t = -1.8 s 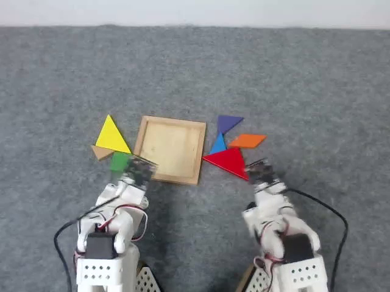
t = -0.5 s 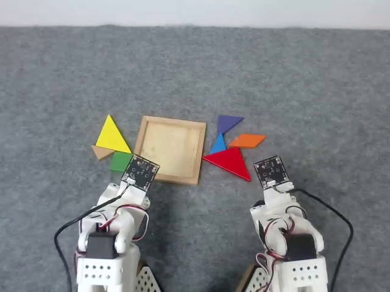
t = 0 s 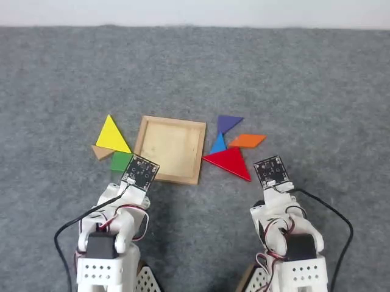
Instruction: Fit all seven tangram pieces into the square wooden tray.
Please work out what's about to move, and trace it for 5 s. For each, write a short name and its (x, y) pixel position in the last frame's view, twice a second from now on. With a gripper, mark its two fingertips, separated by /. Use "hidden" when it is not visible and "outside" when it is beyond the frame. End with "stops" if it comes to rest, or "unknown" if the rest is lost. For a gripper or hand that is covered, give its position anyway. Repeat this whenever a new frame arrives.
left gripper: (127, 181)/(135, 183) (128, 181)/(136, 183) (128, 181)/(136, 183) (128, 181)/(136, 183) (128, 181)/(136, 183) (128, 181)/(136, 183) (128, 181)/(136, 183) (128, 181)/(136, 183) (111, 168)/(120, 169) (93, 154)/(102, 154) (91, 137)/(102, 138)
right gripper: (265, 193)/(274, 191) (265, 193)/(274, 191) (265, 193)/(274, 191) (259, 193)/(267, 190) (257, 176)/(265, 172) (243, 166)/(251, 161) (237, 153)/(246, 148) (221, 149)/(230, 143) (234, 148)/(244, 144) (250, 148)/(261, 145) (248, 151)/(259, 149)

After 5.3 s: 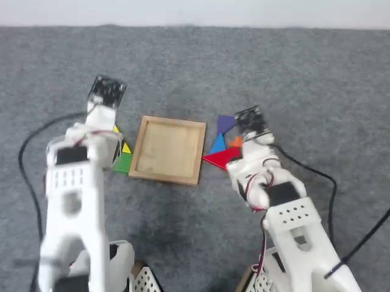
large yellow triangle: (112, 137) (112, 137) (112, 137) (113, 136) (114, 136) (115, 136) (116, 135) (116, 135) (119, 136) (123, 136) (126, 137)
left gripper: (96, 125)/(110, 128) (97, 137)/(122, 133) (94, 144)/(123, 133) (97, 146)/(128, 133) (98, 145)/(128, 133) (99, 144)/(134, 131) (99, 142)/(127, 133) (99, 141)/(126, 133) (103, 139)/(129, 132) (107, 136)/(132, 131) (111, 134)/(135, 129)
right gripper: (239, 155)/(250, 151) (228, 162)/(240, 156) (228, 162)/(240, 156) (227, 161)/(241, 155) stops

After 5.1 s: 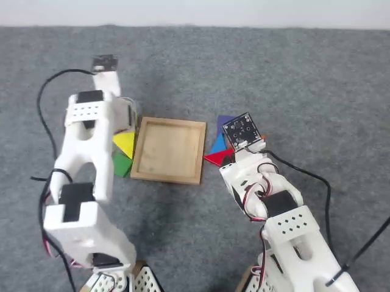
large yellow triangle: (127, 137) (127, 136) (126, 136) (126, 136) (125, 136) (122, 138) (120, 140) (119, 140) (118, 140) (124, 142) (136, 148)
left gripper: (112, 133)/(135, 129) (110, 134)/(138, 129) (108, 135)/(140, 130) (107, 135)/(141, 130) (107, 134)/(138, 132) (107, 137)/(135, 136) (103, 142)/(132, 141) (101, 143)/(130, 143) (101, 144)/(129, 143) (109, 143)/(130, 143) (126, 145)/(147, 145)

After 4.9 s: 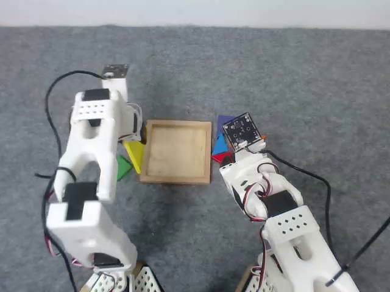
large yellow triangle: (135, 147) (137, 149) (140, 150) (140, 138) (165, 143) (165, 149) (166, 151) (167, 151) (167, 152) (173, 153) (179, 154)
left gripper: (124, 144)/(144, 144) (132, 149)/(155, 150) (136, 149)/(149, 150) (135, 140)/(145, 141) (159, 146)/(169, 148) (160, 152)/(174, 156) (156, 154)/(184, 162) (142, 156)/(169, 158) (128, 158)/(154, 154) (134, 159)/(160, 157) (146, 160)/(171, 161)
right gripper: (226, 158)/(241, 153) (226, 158)/(241, 153) (226, 158)/(241, 153) (226, 158)/(241, 153) (227, 157)/(243, 151) (227, 157)/(243, 151) (228, 157)/(243, 151) (231, 155)/(246, 149) (233, 152)/(249, 148) stops

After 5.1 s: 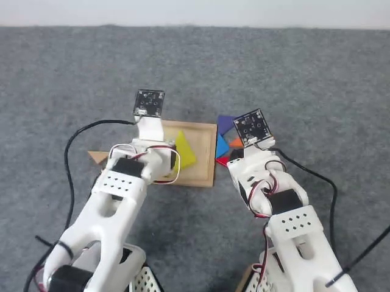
large yellow triangle: (180, 155) (180, 153) (172, 150) (158, 148) (155, 148) stops
square wooden tray: (181, 153) (181, 153) (180, 153) (175, 151) stops
left gripper: (149, 161)/(173, 162) (173, 159)/(194, 164) (172, 154)/(189, 157) (158, 148)/(173, 150) (142, 148)/(159, 149) (108, 161)/(132, 155) (100, 169)/(125, 162) (98, 177)/(123, 171) (97, 181)/(122, 176) stops
right gripper: (234, 152)/(250, 147) (234, 152)/(250, 147) (234, 152)/(250, 147) (234, 152)/(250, 147) (234, 152)/(250, 147) (232, 153)/(248, 148) (233, 160)/(248, 152) (233, 169)/(247, 157) (232, 173)/(246, 158) (233, 173)/(246, 157) (233, 172)/(247, 155)

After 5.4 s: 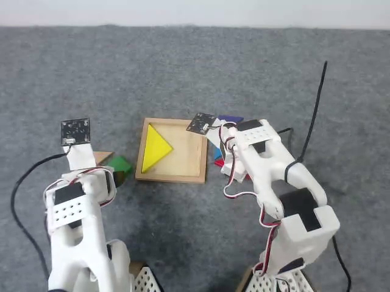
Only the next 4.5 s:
large red triangle: (240, 165) (239, 166) (238, 167) (233, 167) stops
right gripper: (234, 172)/(247, 153) (234, 173)/(247, 154) (234, 174)/(246, 155) (235, 169)/(246, 152) (233, 172)/(244, 154) (227, 176)/(239, 157) stops

